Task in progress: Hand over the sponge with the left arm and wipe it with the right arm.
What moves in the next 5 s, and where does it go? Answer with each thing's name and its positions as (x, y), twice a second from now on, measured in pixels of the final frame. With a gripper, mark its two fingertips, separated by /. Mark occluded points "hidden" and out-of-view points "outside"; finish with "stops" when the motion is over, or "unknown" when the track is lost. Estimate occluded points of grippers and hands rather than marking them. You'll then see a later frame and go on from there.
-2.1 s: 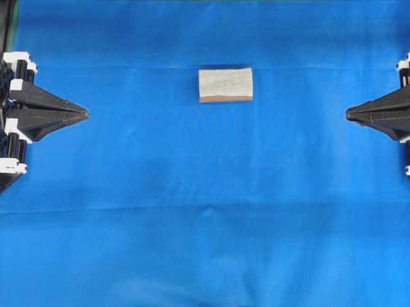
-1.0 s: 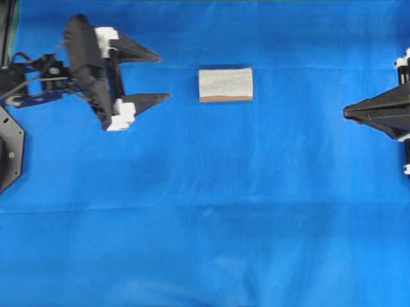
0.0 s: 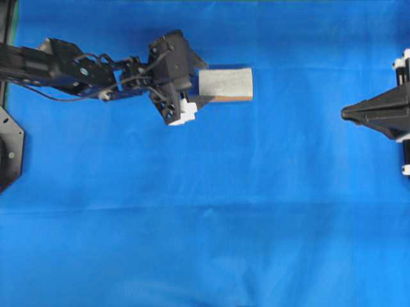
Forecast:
grey and orange sponge: (225, 85) (225, 84) (224, 86) (219, 114) (212, 147) (212, 150) (212, 149) (211, 147) (211, 147) stops
robot's left gripper: (209, 62)/(217, 103) (212, 68)/(220, 106) (211, 73)/(215, 88) (207, 106)/(208, 124) (197, 140)/(198, 158) (198, 140)/(198, 158) (198, 140)/(198, 157) (198, 137)/(198, 155) stops
robot's right gripper: (350, 120)/(348, 106) (349, 119)/(348, 105) (347, 120)/(346, 106) (343, 121)/(342, 108) (335, 123)/(334, 110) (305, 127)/(304, 114) (254, 156)/(253, 107) (225, 164)/(228, 119) (217, 166)/(221, 123) (214, 168)/(219, 125) (215, 164)/(218, 130)

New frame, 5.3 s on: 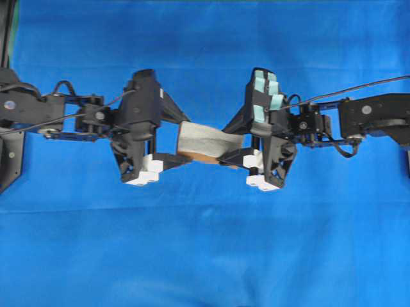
grey and orange sponge: (209, 143) (221, 145) (218, 152) (216, 154) (216, 132) (216, 151) (218, 144) (222, 123) (222, 133) (222, 136) (223, 129)
robot's left gripper: (194, 125)/(194, 164) (151, 111)/(150, 157) (144, 109)/(143, 155) (144, 109)/(143, 155) (144, 110)/(142, 156) (144, 110)/(142, 156) (144, 110)/(142, 156) (144, 111)/(142, 157) (143, 111)/(141, 157) (144, 115)/(141, 162) (144, 116)/(141, 162)
robot's right gripper: (218, 165)/(221, 131) (232, 168)/(234, 134) (228, 173)/(231, 141) (225, 180)/(228, 150) (225, 137)/(232, 110) (225, 157)/(228, 129) (227, 175)/(229, 146) (234, 125)/(241, 99) (233, 163)/(236, 135) (233, 160)/(237, 133) (234, 142)/(238, 117)

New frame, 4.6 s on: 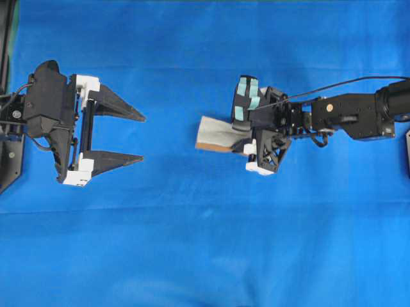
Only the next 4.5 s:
grey and orange sponge: (222, 136) (223, 127) stops
robot's left gripper: (143, 115)/(141, 162) (144, 116)/(141, 162) (143, 116)/(141, 162) (144, 116)/(141, 162) (143, 116)/(140, 162) (119, 106)/(114, 155) (69, 99)/(60, 151) (49, 106)/(39, 155) (57, 114)/(48, 160) (56, 114)/(47, 160)
robot's right gripper: (233, 153)/(237, 126) (234, 142)/(238, 117) (231, 146)/(236, 119) (225, 150)/(232, 111) (232, 137)/(239, 94) (265, 129)/(272, 81) (340, 118)/(344, 66) (367, 133)/(370, 84) (365, 137)/(367, 90) (365, 136)/(367, 89)

